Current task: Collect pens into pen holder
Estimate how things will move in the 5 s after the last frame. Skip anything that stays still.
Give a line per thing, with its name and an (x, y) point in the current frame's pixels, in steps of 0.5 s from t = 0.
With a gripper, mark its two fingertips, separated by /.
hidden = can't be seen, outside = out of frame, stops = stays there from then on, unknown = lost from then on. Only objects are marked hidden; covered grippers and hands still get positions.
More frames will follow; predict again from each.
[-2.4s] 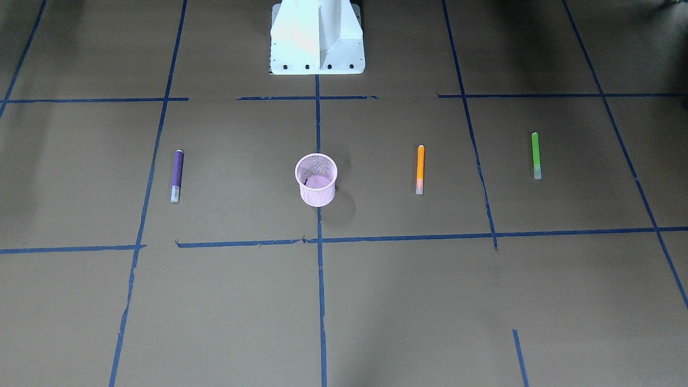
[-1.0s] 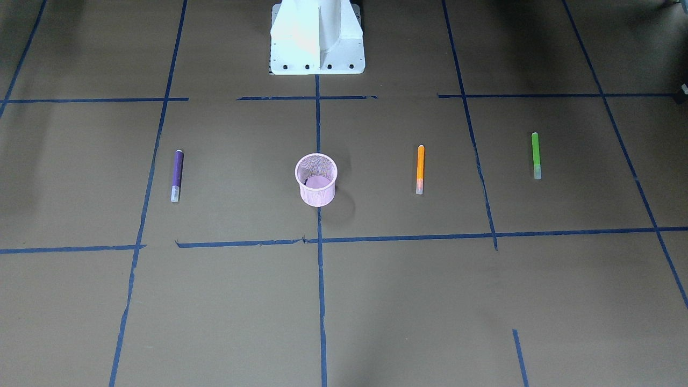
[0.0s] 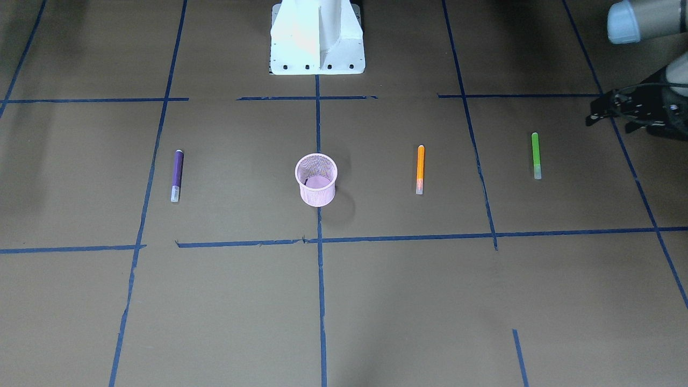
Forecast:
green pen: (535, 156) (535, 156) (535, 156) (535, 156) (535, 156) (533, 155) (482, 153) (422, 150) (365, 148) (350, 158) (335, 169)
robot's left gripper: (608, 137)/(572, 129) (568, 155)/(534, 146) (560, 163)/(527, 154) (556, 167)/(526, 158) (543, 165)/(532, 162) (537, 163)/(530, 161) (509, 161)/(502, 158) (430, 160)/(422, 156) (351, 158)/(344, 154) (319, 167)/(311, 164) (317, 177)/(306, 174)

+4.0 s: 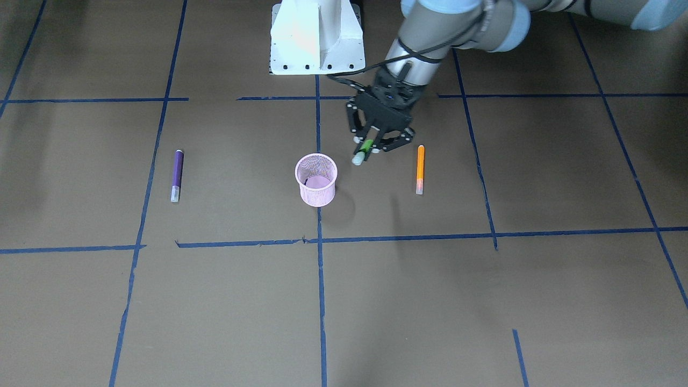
green pen: (367, 147) (351, 158) (336, 168) (321, 178) stops
robot's left gripper: (355, 158)/(348, 154) (320, 166)/(312, 163) (316, 177)/(307, 174) (331, 176)/(295, 165) (358, 179)/(319, 167) (381, 176)/(341, 165) (383, 174)/(343, 164) stops

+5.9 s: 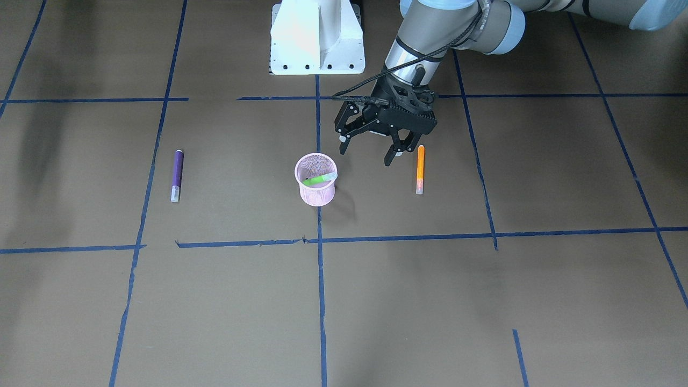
yellow pen: hidden (46, 198) (159, 187) (257, 177) (292, 173) (312, 173) (312, 177) stops
robot's left gripper: (384, 164)/(343, 153) (389, 163)/(348, 153) (394, 166)/(353, 155) (403, 170)/(362, 161) (408, 172)/(367, 163) (408, 172)/(367, 163) (411, 172)/(370, 164) (422, 171)/(384, 165) (445, 170)/(409, 163) (450, 168)/(417, 163) (440, 170)/(408, 167)
robot's right gripper: outside (68, 202)/(59, 206) (178, 195)/(171, 200) (271, 177)/(264, 181) (307, 170)/(300, 174) (318, 176)/(311, 179) (325, 172)/(306, 181) (320, 160)/(282, 178) (264, 166)/(226, 180) (209, 168)/(172, 179) (197, 164)/(161, 174)

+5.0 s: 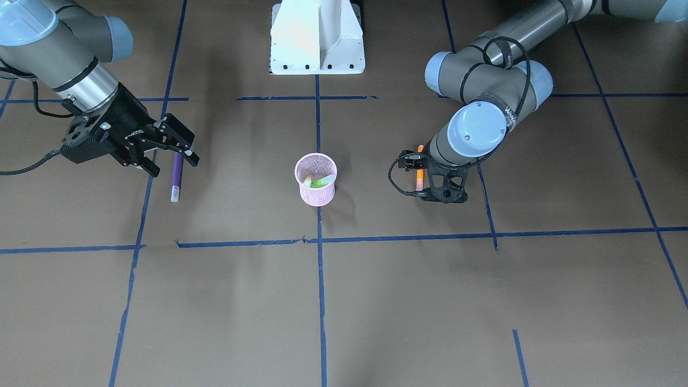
orange pen: (420, 170) (420, 170) (420, 170) (420, 170) (420, 170) (416, 169) (390, 165) (363, 160) (336, 160) (320, 164) (321, 170)
robot's left gripper: (440, 170)/(408, 167) (441, 175)/(410, 170) (434, 174)/(410, 169) (430, 173)/(411, 169) (429, 175)/(413, 171) (425, 174)/(417, 172) (405, 171)/(399, 169) (365, 159)/(358, 158) (329, 159)/(321, 158) (322, 164)/(314, 164) (324, 174)/(316, 174)

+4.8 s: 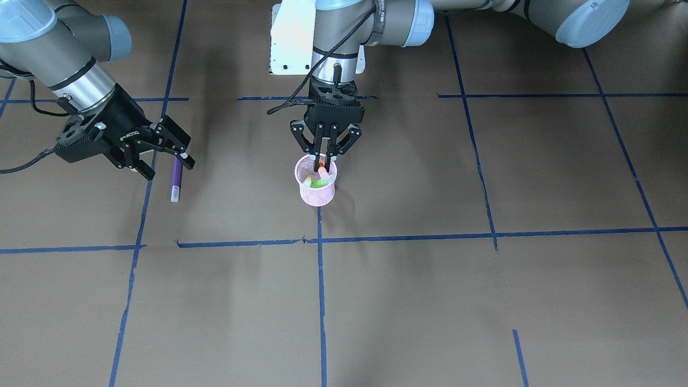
purple pen: (177, 176) (177, 176) (177, 176) (177, 176) (177, 176) (177, 176) (177, 176) (177, 176) (179, 175) (182, 173) (189, 169)
robot's left gripper: (324, 170)/(317, 170) (325, 177)/(313, 176) (336, 169)/(299, 166) (352, 162)/(309, 156) (371, 167)/(328, 162) (376, 168)/(333, 164) (380, 169)/(337, 165) (381, 169)/(338, 165) stops
robot's right gripper: (192, 167)/(155, 178) (178, 166)/(142, 174) (176, 166)/(140, 172) (182, 172)/(146, 172) (198, 181)/(166, 178) (190, 179)/(167, 178) (183, 181)/(161, 182) (189, 183)/(168, 184) (188, 185)/(168, 186) (185, 182)/(178, 183) (195, 178)/(187, 178)

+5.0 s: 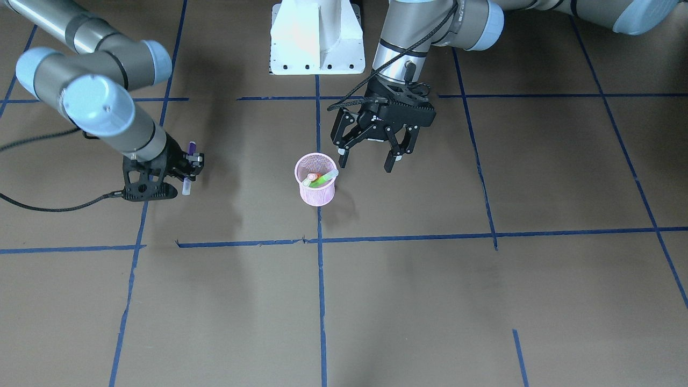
purple pen: (189, 169) (224, 163) (252, 157) (278, 152) (301, 151) (316, 164) (321, 172) (326, 180) stops
robot's left gripper: (385, 171)/(343, 167) (388, 172)/(346, 167) (407, 176)/(368, 171) (418, 178)/(380, 173) (421, 180)/(382, 175) (422, 181)/(383, 176) (422, 180)/(383, 176) (425, 181)/(386, 175) (468, 187)/(428, 179) (540, 195)/(497, 184) (648, 196)/(597, 183)
robot's right gripper: (195, 178)/(187, 178) (229, 167)/(221, 168) (268, 162)/(260, 164) (298, 153)/(289, 155) (315, 160)/(307, 162) (325, 166)/(315, 167) (339, 159)/(307, 164) (333, 154)/(297, 163) (258, 183)/(222, 191) (156, 198)/(120, 204) (34, 186)/(1, 190)

